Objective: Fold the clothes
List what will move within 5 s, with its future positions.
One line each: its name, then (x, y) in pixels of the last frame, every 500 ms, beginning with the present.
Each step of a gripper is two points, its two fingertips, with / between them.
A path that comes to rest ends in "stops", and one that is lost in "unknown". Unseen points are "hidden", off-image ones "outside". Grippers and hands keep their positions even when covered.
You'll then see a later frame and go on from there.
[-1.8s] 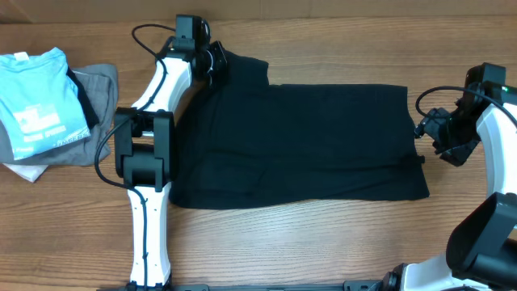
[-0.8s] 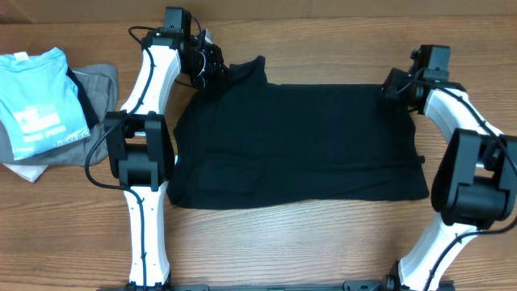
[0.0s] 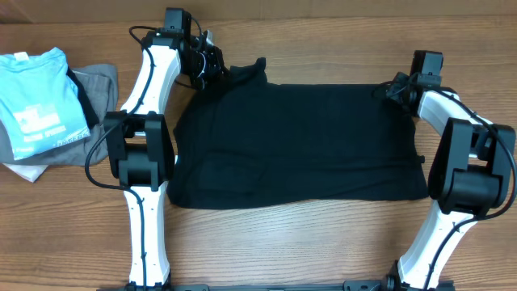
black t-shirt: (291, 141) (291, 141) (291, 143) (288, 153) (284, 163) (289, 167) (293, 171) stops
robot's left gripper: (232, 76)/(232, 76) (232, 76)/(232, 76) (226, 82)/(226, 82) (214, 106)/(214, 105) (228, 112)/(228, 112) (212, 148)/(213, 148) (216, 193)/(216, 193) (224, 214)/(224, 214) (200, 168)/(200, 168) (189, 161)/(191, 159) (188, 164)/(191, 162)
robot's right gripper: (396, 87)/(411, 96) (403, 91)/(403, 91) (408, 101)/(409, 101) (418, 127)/(418, 127) (423, 145)/(423, 145) (424, 153)/(425, 153) (422, 159)/(422, 159) stops

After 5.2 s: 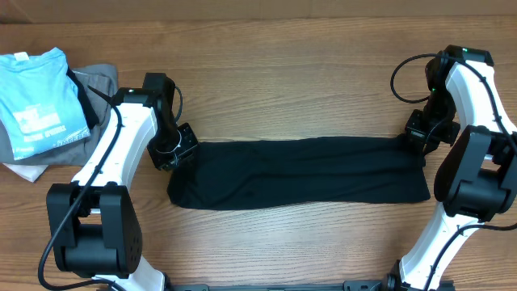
black t-shirt: (295, 172) (295, 172) (299, 174) (303, 175) (306, 175) (306, 175) (308, 174) (320, 169) (324, 165) (305, 169) (296, 171)
robot's left gripper: (189, 165)/(192, 163) (188, 168)/(193, 166) (186, 169)/(188, 168) (186, 170)/(188, 168) (183, 172)/(191, 168) (183, 171)/(191, 167) (183, 171)/(192, 167) (182, 165)/(191, 161) (178, 150)/(188, 145) stops
robot's right gripper: (421, 157)/(421, 157) (422, 159)/(423, 160) (427, 163)/(427, 163) (434, 186)/(434, 186) (422, 175)/(434, 183) (426, 150)/(452, 170) (408, 173)/(430, 188) (412, 166)/(413, 167) (428, 145)/(429, 146) (369, 148)/(370, 148) (340, 152)/(351, 153)

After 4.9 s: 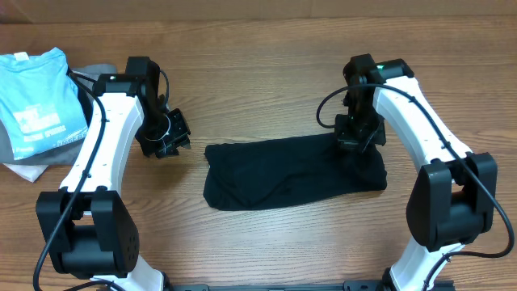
robot's left gripper: (179, 152)/(189, 147) (179, 152)/(189, 147) (178, 153)/(189, 147) (178, 153)/(189, 147) (178, 153)/(189, 147) (178, 153)/(189, 147) (178, 154)/(189, 148) (178, 154)/(189, 148) (178, 155)/(189, 148) (178, 155)/(189, 148) (175, 164)/(200, 154)
robot's right gripper: (347, 152)/(350, 153) (320, 148)/(336, 150) (334, 145)/(345, 146) (348, 158)/(358, 160) (300, 175)/(309, 175) (318, 134)/(331, 133) (321, 148)/(334, 148) (330, 147)/(337, 148) (314, 152)/(314, 152) (299, 155)/(302, 155) (305, 153)/(315, 152)

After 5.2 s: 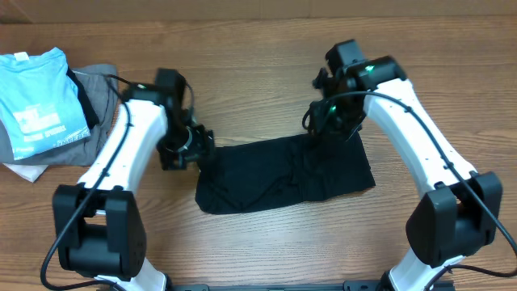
black t-shirt: (286, 171) (286, 171) (286, 172) (250, 161) (225, 152) (242, 157) (246, 157) (246, 157) (246, 157) (244, 161) (240, 169)
robot's left gripper: (188, 168)/(217, 160) (200, 182)/(232, 177) (215, 184)/(215, 184) (145, 129)/(145, 129) (210, 124)/(211, 124) (263, 155)/(265, 155) (274, 155)/(283, 155) (249, 113)/(272, 112) (211, 94)/(225, 90) (232, 136)/(242, 135) (210, 154)/(218, 154)
robot's right gripper: (312, 133)/(326, 132) (338, 130)/(352, 132) (341, 130)/(356, 132) (367, 129)/(382, 132) (367, 129)/(382, 133) (367, 130)/(382, 133) (367, 131)/(381, 134) (349, 131)/(362, 134) (274, 151)/(280, 150) (284, 185)/(293, 183) (320, 175)/(330, 175)

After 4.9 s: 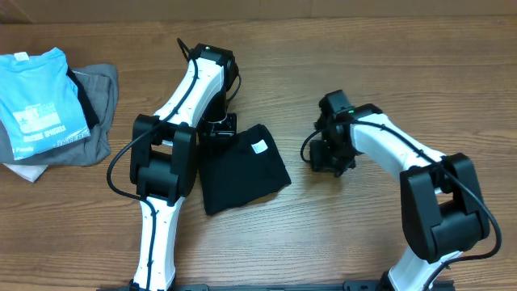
black t-shirt: (240, 169) (240, 169) (240, 169) (243, 169) (259, 170) (269, 170) (269, 170) (269, 170) (271, 173) (165, 71) (93, 71)
robot's left gripper: (211, 153)/(220, 153) (214, 115)/(231, 113) (239, 135)/(252, 138) (243, 144)/(257, 148) (241, 154)/(253, 152) (248, 148)/(260, 141) (220, 118)/(254, 109) (240, 132)/(268, 131) (263, 141)/(264, 141) (180, 60)/(181, 60) (62, 48)/(63, 48)
robot's right gripper: (315, 170)/(324, 171) (287, 168)/(294, 169) (252, 180)/(257, 179) (260, 180)/(268, 181) (272, 162)/(280, 165) (289, 148)/(300, 149) (314, 116)/(335, 116) (319, 121)/(341, 122) stops

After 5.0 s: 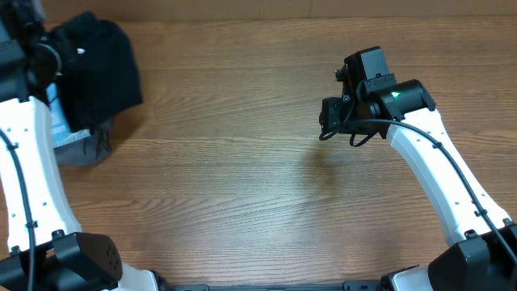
black t-shirt: (93, 71) (64, 81) (43, 91) (37, 98) stops
robot's left gripper: (62, 48)/(63, 48) (12, 60)/(16, 58) outside outside outside/(30, 28) (153, 114)/(192, 107) (155, 113)/(201, 115) (99, 147)/(160, 149) (97, 152)/(157, 153) (80, 141)/(136, 133) (98, 133)/(149, 127)
robot's right gripper: (322, 121)/(344, 122) (322, 121)/(344, 122) (322, 121)/(345, 122) (323, 124)/(346, 124) (317, 115)/(355, 120) (337, 96)/(374, 105) (369, 97)/(409, 111) (387, 143)/(428, 159) (383, 148)/(424, 164) (379, 148)/(419, 165) (401, 159)/(444, 174)

